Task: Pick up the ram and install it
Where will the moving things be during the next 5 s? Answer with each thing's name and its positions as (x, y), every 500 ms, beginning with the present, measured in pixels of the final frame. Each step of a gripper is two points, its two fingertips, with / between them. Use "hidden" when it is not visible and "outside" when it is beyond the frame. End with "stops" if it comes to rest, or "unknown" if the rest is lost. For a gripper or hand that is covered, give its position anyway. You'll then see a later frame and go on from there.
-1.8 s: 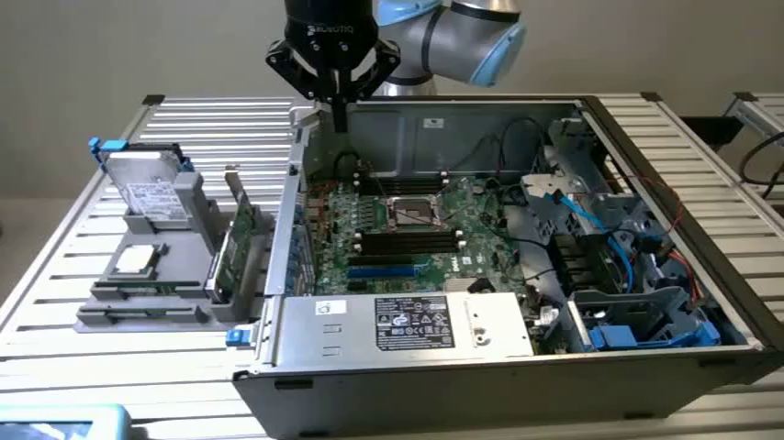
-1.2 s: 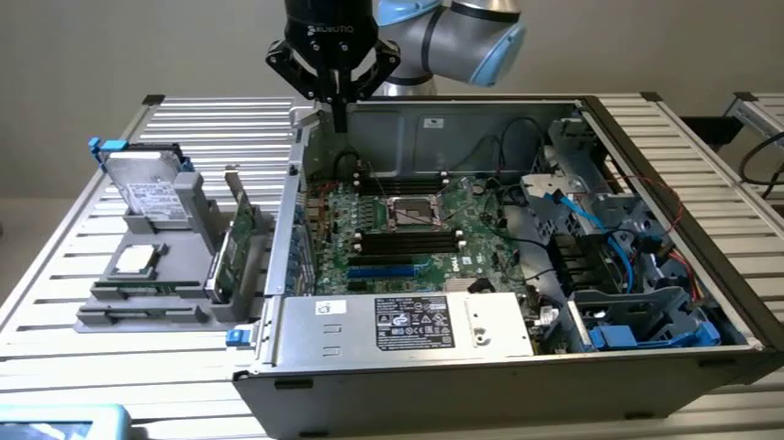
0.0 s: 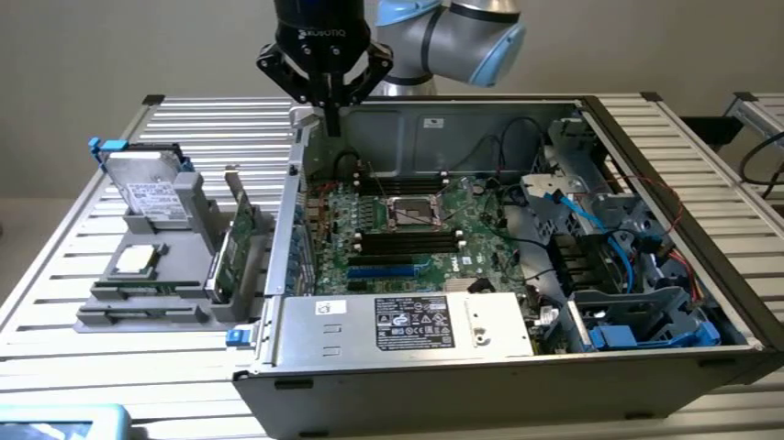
gripper: (334, 131)/(334, 131) (321, 136)/(320, 136) (302, 140)/(301, 140) (285, 143)/(284, 143) (269, 147)/(268, 147) (257, 152)/(257, 152) (243, 158)/(243, 158) (228, 165)/(227, 165) (218, 173)/(218, 173) (206, 177)/(206, 177) (188, 181)/(188, 181)

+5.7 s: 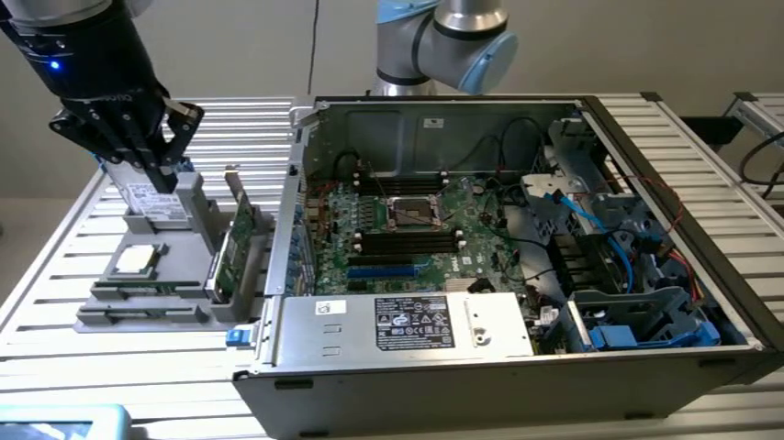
gripper: (169, 188)/(168, 188) (160, 191)/(159, 191) (150, 196)/(150, 196) (131, 201)/(131, 201) (119, 202)/(119, 202) (115, 202)/(114, 202) stops

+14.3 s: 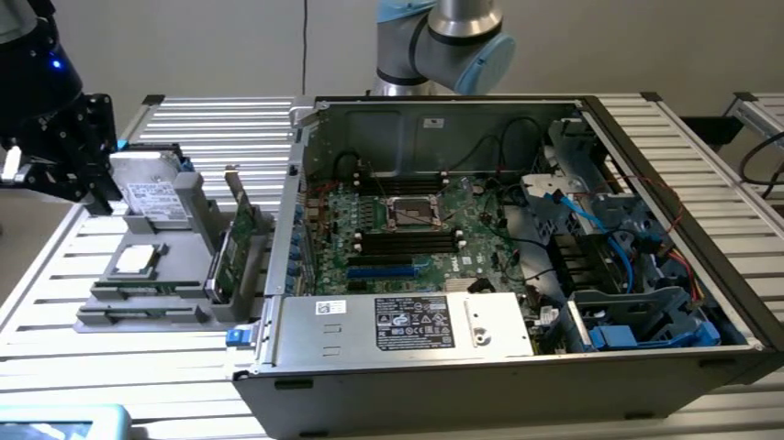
gripper: (110, 203)/(105, 211) (116, 201)/(103, 220) (115, 211)/(103, 230) (113, 221)/(100, 241) (116, 228)/(104, 247) (119, 233)/(107, 253) (120, 239)/(108, 259) (122, 246)/(111, 265) (124, 252)/(113, 272) (127, 257)/(116, 277) (134, 263)/(124, 283)

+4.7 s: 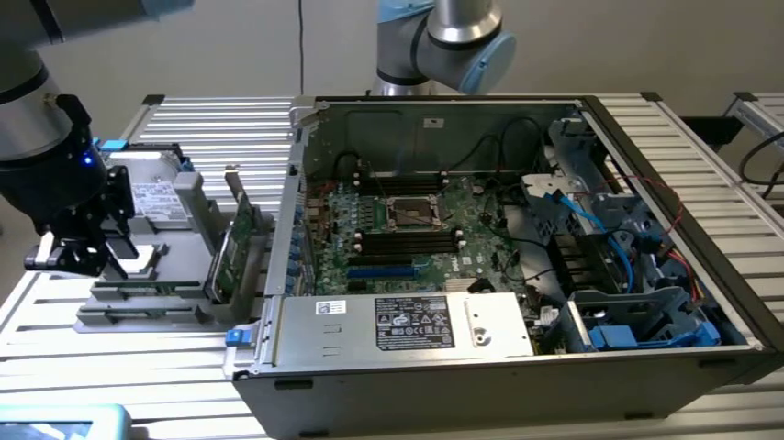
gripper: (129, 260)/(118, 279) (135, 265)/(126, 285) (138, 271)/(129, 291) (140, 279)/(131, 299) (143, 283)/(134, 303) (145, 289)/(137, 309) (146, 292)/(139, 312) (148, 295)/(142, 315) (151, 297)/(144, 316) stops

